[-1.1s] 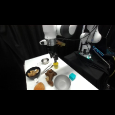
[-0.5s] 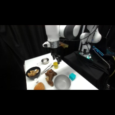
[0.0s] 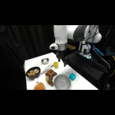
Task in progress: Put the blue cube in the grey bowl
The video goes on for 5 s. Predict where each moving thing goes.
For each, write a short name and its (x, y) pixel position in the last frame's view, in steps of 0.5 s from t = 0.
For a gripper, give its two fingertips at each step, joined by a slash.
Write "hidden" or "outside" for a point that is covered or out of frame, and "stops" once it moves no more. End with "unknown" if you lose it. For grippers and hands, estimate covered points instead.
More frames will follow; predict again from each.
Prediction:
blue cube: (72, 77) (72, 77) (72, 77) (72, 77) (72, 77) (72, 77) (73, 77) (74, 75) (70, 71) (67, 71) (64, 74)
gripper: (59, 61)/(65, 66) (64, 65)/(70, 70) (68, 68)/(73, 73) (69, 71)/(75, 76) (69, 73)/(74, 78) (70, 74)/(75, 80) (71, 76)/(74, 80) (73, 74)/(76, 77) (69, 69)/(73, 73) (66, 69)/(69, 72) (64, 73)/(67, 76)

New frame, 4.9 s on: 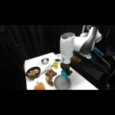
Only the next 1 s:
blue cube: (65, 74) (62, 78) (61, 82)
gripper: (64, 72)/(67, 76) (62, 77)/(65, 81) (60, 76)/(64, 83)

